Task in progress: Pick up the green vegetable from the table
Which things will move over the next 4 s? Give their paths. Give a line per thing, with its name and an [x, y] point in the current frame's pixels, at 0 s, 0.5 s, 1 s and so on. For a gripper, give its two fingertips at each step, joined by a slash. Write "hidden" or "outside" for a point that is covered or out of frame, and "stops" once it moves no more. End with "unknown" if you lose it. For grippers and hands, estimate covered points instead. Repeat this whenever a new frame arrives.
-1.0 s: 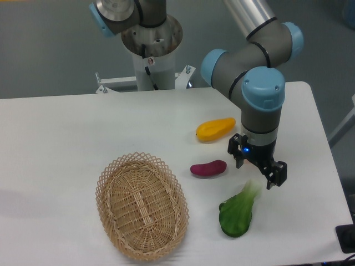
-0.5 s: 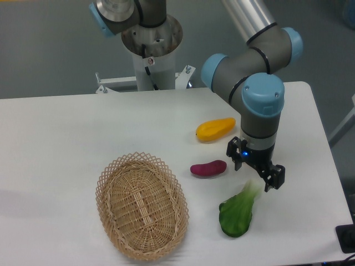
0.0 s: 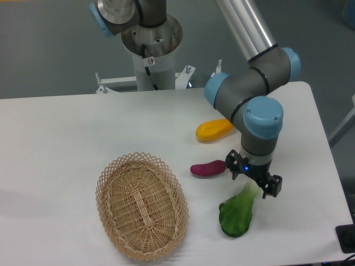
green leafy vegetable: [239, 211] [239, 211] [239, 211] [241, 214] [248, 212] [243, 188] [245, 172] [247, 157] [248, 149]
gripper: [264, 195]/[236, 178] [265, 197]/[239, 181] [261, 201]/[235, 184] [254, 198]/[247, 194] [266, 198]/[258, 194] [260, 171]/[251, 167] [266, 141]/[257, 136] [269, 134]/[261, 128] [268, 134]/[260, 129]

